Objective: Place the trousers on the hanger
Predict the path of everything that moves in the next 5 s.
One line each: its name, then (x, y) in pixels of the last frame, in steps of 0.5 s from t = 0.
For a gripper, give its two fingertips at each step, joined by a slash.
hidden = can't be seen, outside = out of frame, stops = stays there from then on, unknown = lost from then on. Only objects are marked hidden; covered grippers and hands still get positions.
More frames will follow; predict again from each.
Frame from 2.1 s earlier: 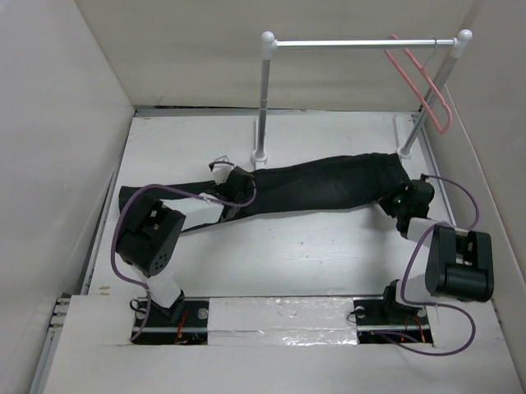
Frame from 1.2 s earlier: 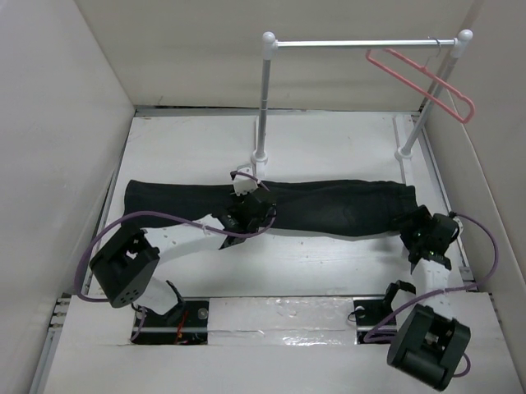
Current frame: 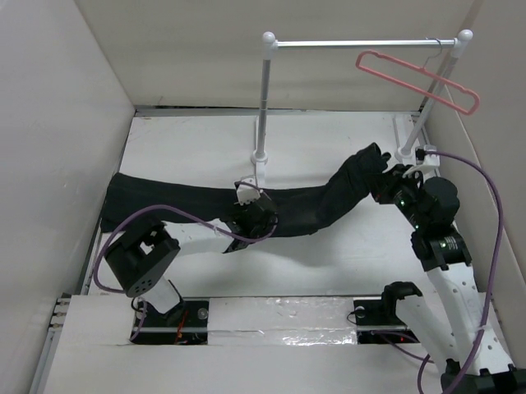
black trousers: (247, 207) (290, 211) (284, 214) (249, 215) (242, 222) (237, 224) stops
pink hanger: (419, 81) (421, 82) (421, 83) (420, 83) (420, 84) (419, 84) (419, 83) (418, 83) (419, 83) (418, 81) (402, 94)
robot's left gripper: (260, 211)/(260, 211) (328, 229)/(328, 229) (295, 202)/(303, 202) (177, 168)/(184, 163) (168, 191)/(175, 184) (222, 212)/(230, 208) (249, 206)/(250, 206) (268, 198)/(268, 198) (260, 196)/(264, 196) (262, 197)/(265, 198) (262, 198)/(268, 199)
robot's right gripper: (366, 173)/(367, 173) (378, 148)/(380, 148) (324, 146)/(325, 145) (223, 149)/(224, 148) (209, 229)/(219, 221) (291, 236)/(291, 236) (306, 217)/(306, 217) (410, 81)/(436, 89) (406, 98)/(425, 104) (415, 109)/(416, 109) (418, 102)/(420, 103)

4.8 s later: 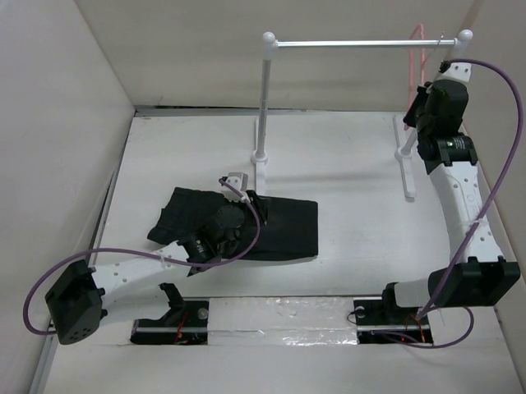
pink hanger: (416, 77) (382, 120) (348, 162) (325, 192) (339, 181) (337, 200) (339, 214) (339, 209) (345, 206) (342, 208) (333, 217)
robot's left gripper: (263, 198)/(266, 198) (262, 199)/(269, 199) (286, 203)/(292, 205) (334, 193)/(345, 194) (343, 195)/(345, 195) (326, 214)/(327, 214) (332, 219)/(333, 219) (333, 228)/(333, 228) (333, 237)/(337, 238) (334, 241)/(334, 241) (327, 255)/(327, 255)
robot's right gripper: (417, 105)/(419, 106) (413, 126)/(415, 127) (364, 182)/(365, 183) (338, 210)/(339, 210) (338, 214)/(340, 214) (333, 214)/(357, 212) (331, 206)/(350, 207) (328, 209)/(334, 210) (332, 204)/(334, 205) (328, 207)/(330, 207) (322, 213)/(341, 212)

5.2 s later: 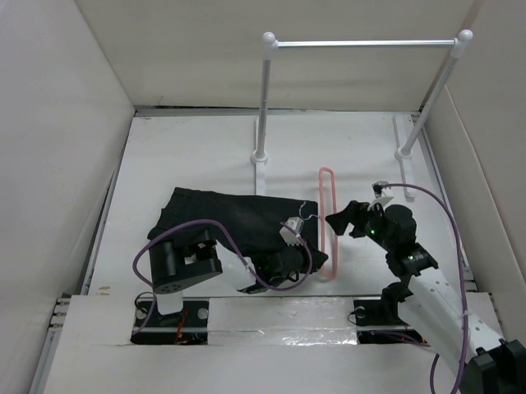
black trousers: (238, 226) (238, 226) (238, 226) (235, 226) (244, 224) (272, 222) (280, 221) (281, 220) (274, 225) (273, 231) (278, 240)
pink hanger: (328, 222) (320, 223) (319, 225) (318, 223) (309, 219) (298, 220) (287, 221) (279, 221) (277, 220) (278, 223) (287, 226)
robot's left gripper: (325, 254)/(325, 254) (319, 253)/(319, 253) (320, 252)/(320, 252) (317, 250)/(318, 250) (309, 247)/(309, 247) (294, 246)/(295, 246) (282, 246)/(282, 246) (275, 245)/(275, 245) (273, 245)/(273, 245) (272, 240)/(272, 240) (281, 244)/(282, 244)
robot's right gripper: (326, 216)/(343, 215) (325, 225)/(327, 225) (313, 226)/(320, 226) (309, 226)/(309, 226) (318, 220)/(318, 220) (348, 207)/(348, 207) (357, 207)/(357, 207) (358, 207)/(358, 207) (353, 200)/(369, 204) (292, 224)/(302, 219) (272, 228)/(280, 228)

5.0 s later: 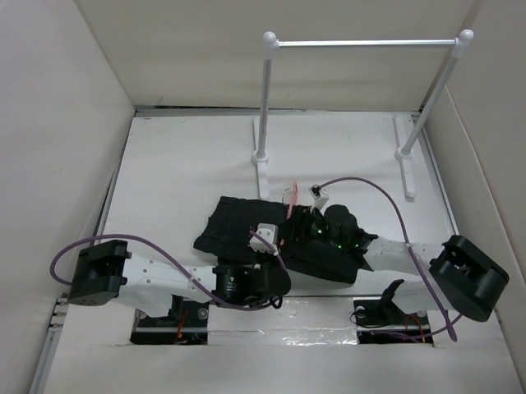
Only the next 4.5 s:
black trousers: (278, 240) (279, 210) (299, 176) (340, 147) (362, 121) (374, 108) (377, 110) (372, 125) (374, 114) (373, 119)
pink hanger: (287, 226) (284, 191) (307, 149) (347, 118) (371, 92) (382, 73) (385, 73) (390, 85) (387, 77) (386, 82)
robot's left gripper: (281, 244)/(282, 244) (281, 239)/(282, 239) (280, 201)/(283, 201) (266, 192)/(270, 192) (268, 201)/(273, 201) (258, 203)/(263, 203) (255, 208)/(260, 208) (249, 205)/(268, 206) (245, 203)/(269, 204) (231, 217)/(255, 215)
robot's right gripper: (272, 228)/(280, 228) (271, 218)/(272, 218) (292, 166)/(293, 166) (332, 126)/(333, 127) (360, 87)/(360, 89) (371, 72)/(371, 75) (372, 69)/(372, 76) (388, 72)/(400, 87) (406, 119)/(415, 123) (356, 200)/(365, 197)

